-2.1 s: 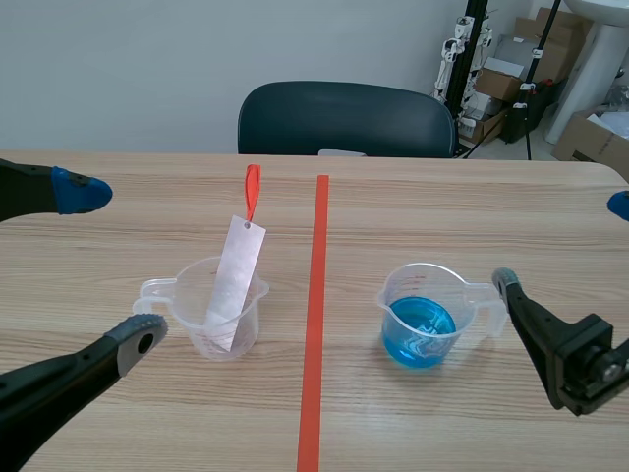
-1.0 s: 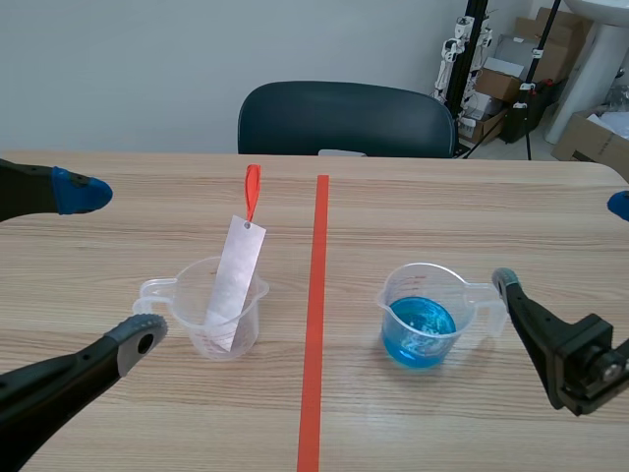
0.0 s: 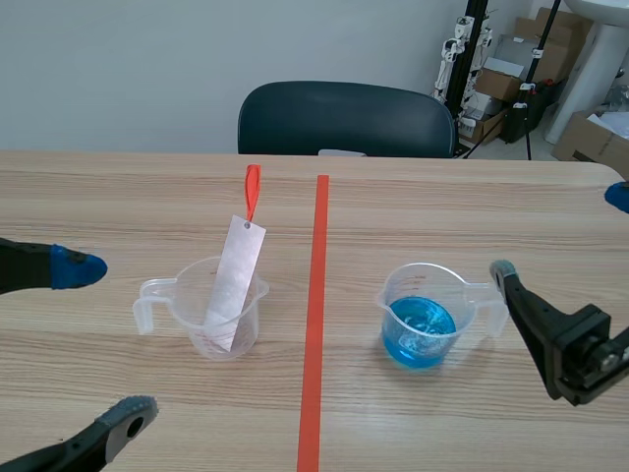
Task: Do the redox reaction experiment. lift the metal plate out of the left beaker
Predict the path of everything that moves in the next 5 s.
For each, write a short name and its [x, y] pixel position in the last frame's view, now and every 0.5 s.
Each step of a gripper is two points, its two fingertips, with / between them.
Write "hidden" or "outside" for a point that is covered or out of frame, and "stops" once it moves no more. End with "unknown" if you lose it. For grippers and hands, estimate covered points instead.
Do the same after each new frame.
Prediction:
robot's left gripper: [95, 276]/[140, 393] [15, 277]/[62, 383] outside/[1, 356] outside outside outside outside stops
robot's right gripper: [514, 267]/[626, 199] [482, 251]/[573, 188] [459, 179]/[537, 138] [442, 175]/[504, 161] [472, 149]/[532, 144] [398, 140]/[455, 127] [338, 150]/[391, 137] [297, 151]/[352, 136] [260, 151]/[318, 134] [242, 161]/[301, 148] [230, 171]/[291, 159]

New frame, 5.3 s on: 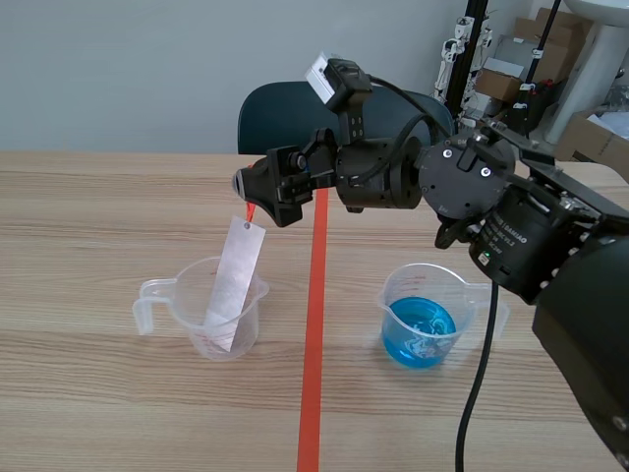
robot's right gripper: [244, 179]/[287, 171] [257, 174]/[276, 170] [267, 165]/[269, 165] [262, 164]/[262, 164] [240, 168]/[282, 160] [233, 174]/[293, 161] [232, 168]/[293, 157] [218, 184]/[281, 171] [240, 185]/[266, 180] [256, 181]/[257, 180] [252, 183]/[253, 182]

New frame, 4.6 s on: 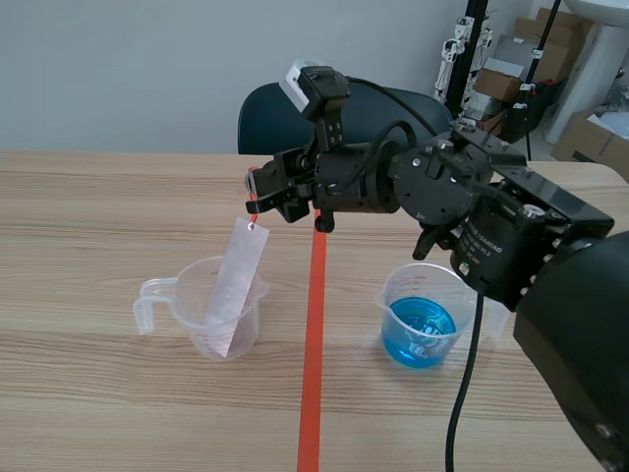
metal plate with red loop: [235, 279] [235, 280] [234, 275] [225, 266] [209, 272] [201, 275] [192, 261] [165, 220] [189, 204] [195, 206] [193, 178]
robot's right gripper: [256, 181]/[257, 180] [252, 183]/[253, 183] [238, 179]/[239, 179] [223, 174]/[224, 173] [179, 197]/[181, 196] [169, 202]/[170, 200] [147, 163]/[148, 161] [124, 102]/[125, 100] [155, 88]/[157, 87] [149, 71]/[151, 70] [156, 41]/[158, 40]

